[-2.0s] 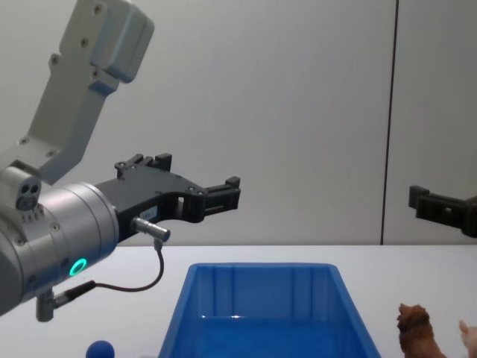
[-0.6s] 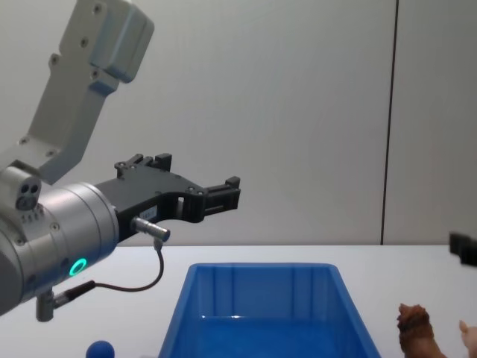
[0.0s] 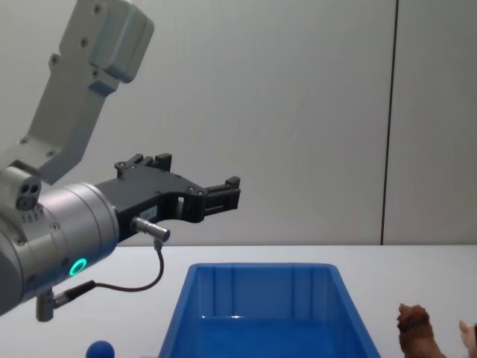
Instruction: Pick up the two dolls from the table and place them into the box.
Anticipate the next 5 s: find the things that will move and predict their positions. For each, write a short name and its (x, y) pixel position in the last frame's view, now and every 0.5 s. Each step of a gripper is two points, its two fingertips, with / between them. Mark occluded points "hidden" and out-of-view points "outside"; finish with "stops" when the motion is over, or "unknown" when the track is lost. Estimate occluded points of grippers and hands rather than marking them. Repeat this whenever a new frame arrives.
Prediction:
pink toy pig: (476, 349) (476, 349) (476, 349) (476, 318) (460, 242) (373, 283) (300, 318) (280, 328) (260, 338) (247, 344) (247, 344)
right gripper: (476, 335)/(476, 313) outside outside (476, 348)/(476, 336) (452, 270)/(476, 257) (371, 269)/(400, 256) (314, 271)/(347, 257) (351, 285)/(395, 269) (389, 300)/(442, 281) (414, 334)/(473, 313) (418, 356)/(457, 351)

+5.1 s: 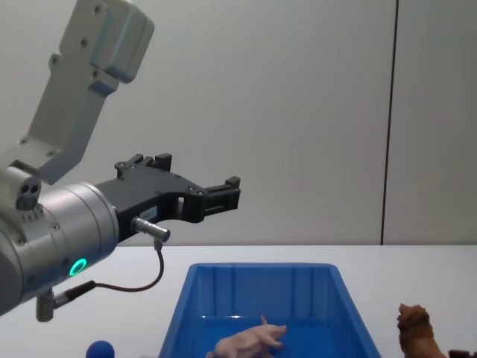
pink toy pig: (247, 344) (247, 344) (247, 344) (247, 344) (244, 344) (235, 343) (227, 343) (221, 342) stops
brown toy lion: (422, 345) (417, 342) (405, 280) (355, 259) (305, 302) (293, 318) (281, 334) (274, 344) stops
left gripper: (165, 162)/(234, 188) (165, 162)/(234, 188) (165, 162)/(234, 188) (165, 162)/(234, 188) (164, 162)/(232, 189) (159, 163)/(228, 190) (154, 164)/(223, 192) (136, 186)/(206, 214) (99, 240)/(169, 267) (69, 292)/(139, 319) (72, 336)/(134, 356)
right gripper: (418, 357)/(453, 357) (415, 357)/(446, 356) (399, 298)/(431, 291) (350, 250)/(381, 243) (319, 254)/(352, 245) (345, 259)/(386, 246) (371, 265)/(419, 248) (388, 268)/(442, 249) (393, 268)/(447, 248) (397, 267)/(452, 248) (397, 267)/(452, 248)

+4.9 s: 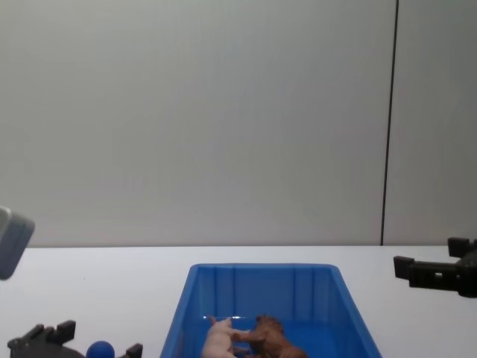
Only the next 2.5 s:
blue toy duck: (102, 357) (103, 357) (103, 357) (109, 283) (167, 226) (209, 195)
left gripper: (69, 330)/(136, 355) (83, 357)/(123, 357) (88, 357)/(126, 357) (95, 282)/(132, 293) (152, 225)/(193, 240) (194, 193)/(238, 210)

